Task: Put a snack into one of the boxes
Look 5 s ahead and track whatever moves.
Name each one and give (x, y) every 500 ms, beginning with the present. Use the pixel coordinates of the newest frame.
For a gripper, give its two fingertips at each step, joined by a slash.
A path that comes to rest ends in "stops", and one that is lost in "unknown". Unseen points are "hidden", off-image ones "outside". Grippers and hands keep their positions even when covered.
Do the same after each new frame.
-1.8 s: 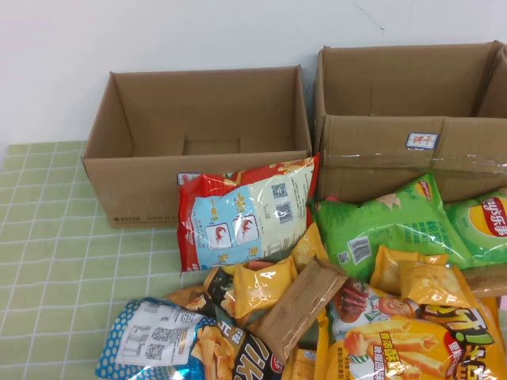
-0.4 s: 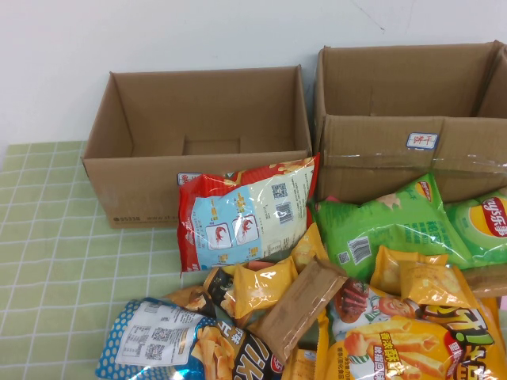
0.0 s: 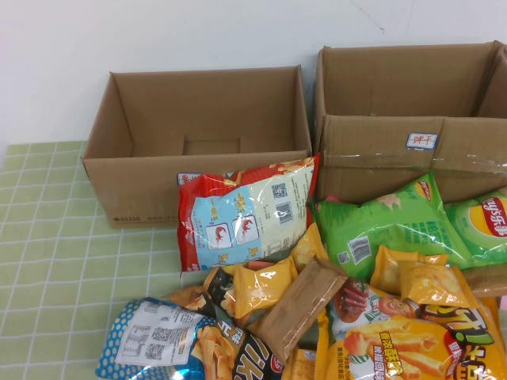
blue polka-dot chip bag: (192, 348) (192, 348) (192, 348) (192, 348) (192, 348) (192, 348) (192, 348) (199, 354) (209, 361) (198, 321) (189, 331)
robot's left gripper: outside outside outside outside outside outside (58, 288)/(90, 279) (105, 281)/(142, 269) (134, 280)/(139, 278) (143, 216)/(144, 216) (128, 64)/(128, 64)

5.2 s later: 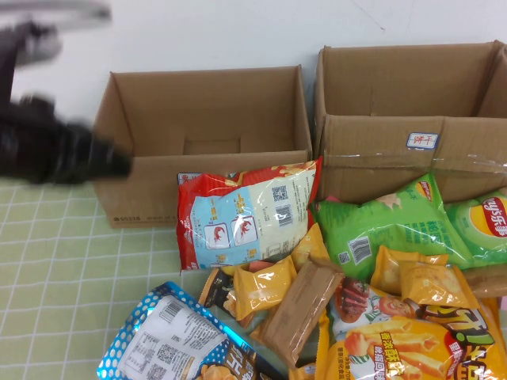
blue polka-dot chip bag: (190, 356) (190, 356) (190, 356) (206, 351) (223, 298) (237, 96) (215, 75) (204, 134) (201, 146) stops
robot's left gripper: (98, 116)/(98, 116) (71, 258)/(79, 258) (112, 268)/(152, 266) (160, 289)/(180, 290) (183, 232)/(187, 233) outside outside outside outside outside outside
robot's right gripper: outside outside outside outside outside outside outside outside outside (412, 244)/(458, 242) (393, 265)/(431, 263)

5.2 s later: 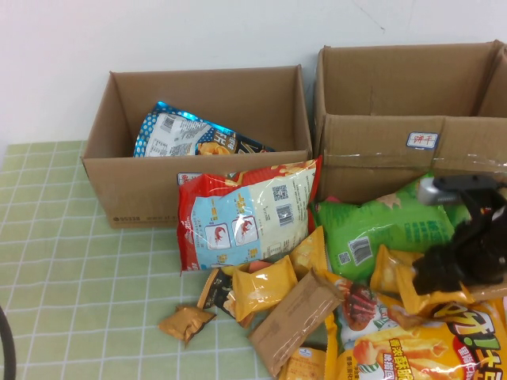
small yellow snack packet: (432, 287) (416, 105) hidden hidden hidden hidden hidden hidden hidden hidden hidden
robot's right gripper: (395, 260)/(418, 259) (385, 28)/(409, 29) (351, 1)/(398, 4) outside outside outside outside outside outside outside outside

